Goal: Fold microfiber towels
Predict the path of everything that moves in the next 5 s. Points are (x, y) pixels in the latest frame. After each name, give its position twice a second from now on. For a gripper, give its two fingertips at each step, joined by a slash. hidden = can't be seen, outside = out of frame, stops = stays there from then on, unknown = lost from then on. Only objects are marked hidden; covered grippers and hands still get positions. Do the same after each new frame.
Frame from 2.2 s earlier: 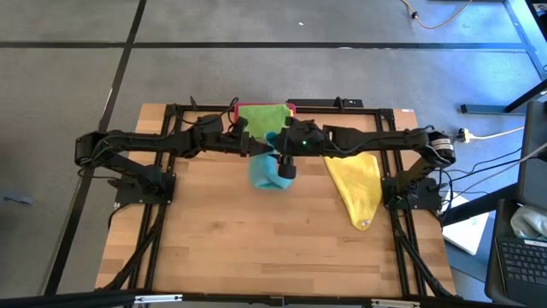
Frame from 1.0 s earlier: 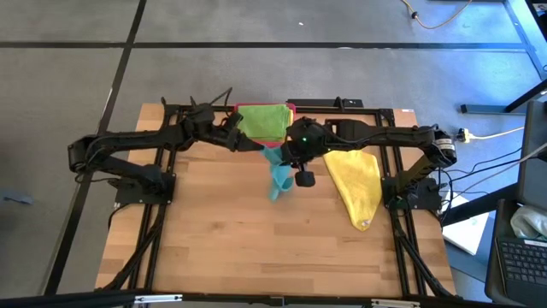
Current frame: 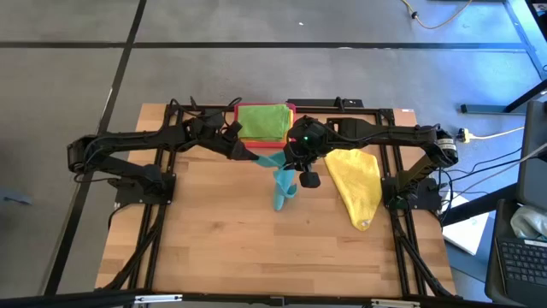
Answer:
blue microfiber towel: (281, 178) (272, 172) (263, 166) (264, 158) (267, 150) (261, 140) (237, 142) (247, 141) (249, 145) (248, 151) (250, 152)
robot's left gripper: (258, 158)/(258, 158) (257, 153)/(257, 153) (259, 143)/(259, 143) (261, 130)/(261, 130) (262, 127)/(262, 127) (247, 120)/(247, 120) (244, 110)/(244, 110) (246, 116)/(246, 116) (246, 119)/(246, 119) stops
robot's right gripper: (285, 171)/(284, 169) (282, 169)/(282, 168) (272, 165)/(272, 155) (260, 144)/(267, 132) (259, 135)/(269, 126) (266, 141)/(271, 135) (247, 150)/(256, 140) (247, 138)/(258, 130) (251, 134)/(261, 127) (259, 128)/(270, 121) (271, 140)/(281, 132)

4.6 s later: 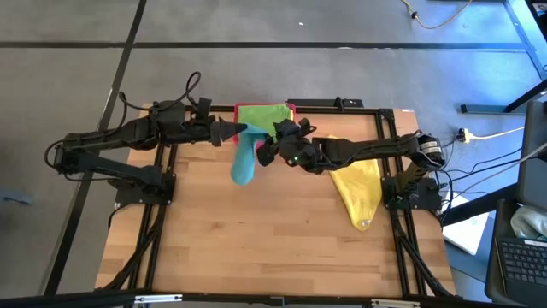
blue microfiber towel: (248, 152) (250, 152) (247, 148) (250, 157) (267, 141) (276, 189) (280, 208) stops
robot's left gripper: (247, 126)/(247, 126) (246, 123)/(246, 123) (245, 120)/(245, 120) (244, 130)/(244, 130) (239, 121)/(239, 121) (243, 191)/(243, 191) (248, 217)/(248, 217) (253, 194)/(253, 194) (250, 193)/(250, 193) (244, 191)/(246, 192) (252, 200)/(255, 202)
robot's right gripper: (262, 130)/(273, 123) (273, 143)/(283, 135) (278, 146)/(282, 142) (288, 155)/(288, 155) (301, 132)/(301, 132) (309, 204)/(309, 204) (316, 231)/(316, 231) (319, 204)/(319, 204) (316, 200)/(316, 198) (317, 200)/(318, 194) (317, 223)/(317, 215)

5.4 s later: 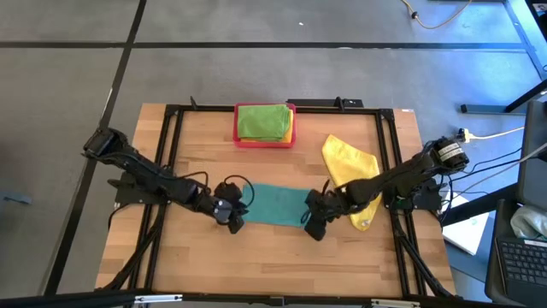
robot's left gripper: (246, 207)/(248, 211) (251, 215)/(252, 221) (247, 221)/(247, 226) (246, 221)/(247, 227) (247, 221)/(248, 226) (247, 221)/(247, 226) (244, 220)/(244, 225) (235, 215)/(235, 220) (234, 216)/(232, 223) (236, 216)/(234, 222) (240, 223)/(239, 224)
robot's right gripper: (309, 224)/(313, 217) (311, 231)/(316, 226) (320, 227)/(323, 225) (320, 226)/(321, 225) (310, 220)/(317, 216) (325, 220)/(327, 219) (308, 221)/(308, 220) (288, 224)/(288, 222) (286, 222)/(286, 221) (284, 222)/(284, 220) (277, 224)/(278, 221)

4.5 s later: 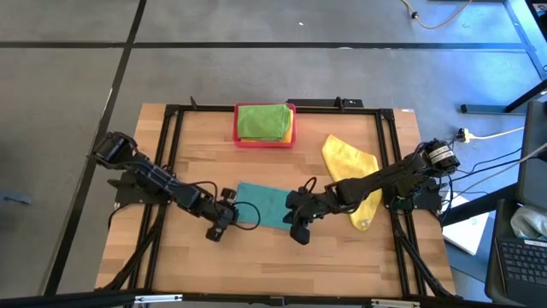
blue microfiber towel: (270, 206) (274, 208) (277, 209) (279, 211) (279, 212) (283, 212) (284, 214) (281, 215) (279, 215) (269, 216) (260, 217)
robot's left gripper: (236, 216)/(234, 222) (240, 223)/(239, 224) (247, 220)/(247, 220) (243, 219)/(243, 219) (247, 220)/(247, 220) (253, 219)/(253, 219) (266, 222)/(266, 222) (266, 223)/(266, 223) (265, 223)/(265, 223) (258, 200)/(257, 203) (246, 200)/(242, 210)
robot's right gripper: (284, 222)/(284, 220) (277, 224)/(278, 221) (251, 231)/(252, 221) (247, 222)/(249, 212) (249, 223)/(251, 212) (275, 233)/(278, 223) (275, 228)/(279, 218) (262, 225)/(265, 214) (264, 225)/(264, 222) (259, 227)/(259, 226) (255, 210)/(255, 210)

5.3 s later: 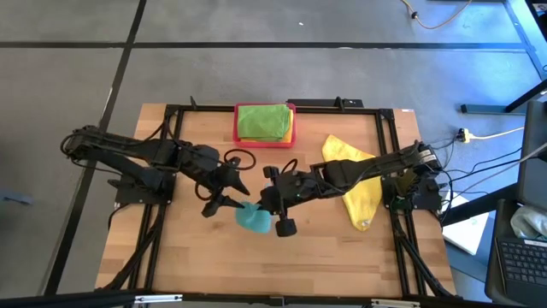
blue microfiber towel: (254, 217) (256, 215) (258, 212) (260, 195) (254, 167) (268, 202) (280, 212) (279, 204) (274, 197) (269, 193) (274, 190)
robot's left gripper: (248, 196)/(244, 208) (260, 208)/(254, 219) (253, 206)/(251, 211) (249, 188)/(249, 188) (241, 164)/(241, 164) (252, 205)/(252, 205) (267, 218)/(267, 218) (266, 206)/(266, 206) (263, 188)/(263, 188) (258, 185)/(258, 187) (257, 174)/(259, 178)
robot's right gripper: (255, 210)/(254, 209) (254, 210)/(253, 210) (257, 203)/(257, 202) (259, 183)/(259, 183) (257, 159)/(257, 159) (279, 201)/(278, 201) (292, 215)/(292, 215) (289, 201)/(288, 201) (287, 188)/(287, 186) (287, 190)/(287, 189) (289, 185)/(290, 183)

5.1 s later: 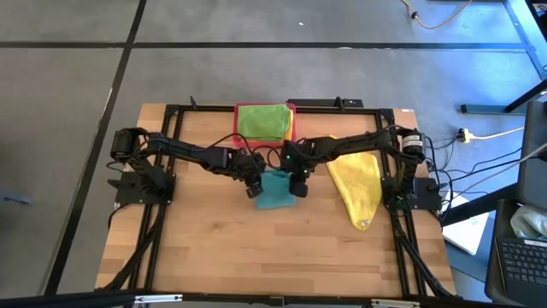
blue microfiber towel: (275, 189) (275, 189) (275, 189) (275, 189) (274, 190) (274, 192) (272, 185) (267, 160) (263, 134) (261, 124) (262, 123)
robot's left gripper: (257, 173)/(259, 177) (257, 182)/(259, 185) (256, 199)/(257, 201) (253, 211)/(255, 212) (253, 218)/(255, 219) (253, 219)/(255, 220) (249, 224)/(251, 225) (248, 225)/(250, 226) (248, 227)/(250, 228) (247, 227)/(249, 228) (250, 221)/(252, 222)
robot's right gripper: (291, 184)/(291, 183) (291, 182)/(294, 172) (285, 173)/(288, 162) (283, 183)/(283, 171) (281, 187)/(284, 176) (285, 192)/(286, 190) (276, 191)/(276, 190) (258, 138)/(259, 138) (268, 118)/(268, 118) (269, 120)/(269, 117) (267, 113)/(269, 103)

